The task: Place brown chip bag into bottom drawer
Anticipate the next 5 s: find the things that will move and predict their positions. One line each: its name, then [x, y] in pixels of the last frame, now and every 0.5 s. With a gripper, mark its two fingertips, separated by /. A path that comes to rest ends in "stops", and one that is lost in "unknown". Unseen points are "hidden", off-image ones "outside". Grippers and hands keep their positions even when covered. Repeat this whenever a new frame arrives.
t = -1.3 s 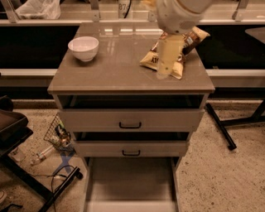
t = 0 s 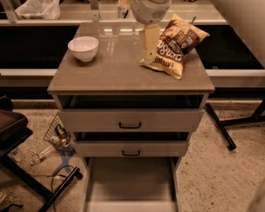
brown chip bag: [173, 46] [173, 46] [173, 46] [173, 46] [173, 47] [172, 47] [170, 44] [171, 42] [186, 37] [215, 33] [246, 44]
robot gripper: [120, 14]/[148, 63] [141, 11]/[171, 54] [161, 9]/[194, 45] [156, 11]/[188, 48] [153, 28]/[176, 52] [152, 44]/[164, 55] [155, 47]/[159, 52] [157, 45]/[160, 49] [171, 37]/[174, 42] [198, 30]/[201, 35] [230, 33]/[233, 39]

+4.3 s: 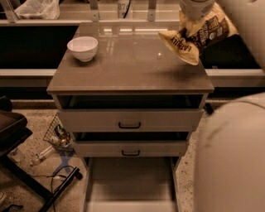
brown chip bag: [200, 33] [238, 39] [250, 61] [256, 78] [242, 96] [216, 123] [185, 148] [177, 165] [174, 169] [164, 172] [153, 176]
robot gripper: [184, 31]/[187, 36] [221, 31]/[224, 37] [235, 49]/[238, 56] [241, 66]/[244, 73] [228, 84]/[230, 92] [203, 113]/[205, 121] [175, 146]/[177, 152] [167, 162]/[169, 168] [164, 165]/[166, 171] [155, 169]/[156, 174] [145, 174]/[146, 178]

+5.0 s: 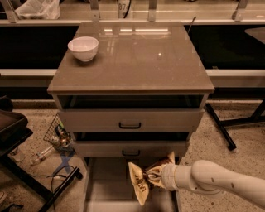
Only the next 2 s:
brown chip bag: [153, 176] [147, 188] [143, 195] [141, 199] [139, 203]
robot gripper: [145, 174]/[146, 178] [140, 184]/[141, 188] [136, 191]/[138, 195] [134, 196]/[135, 200] [132, 201]/[133, 205]

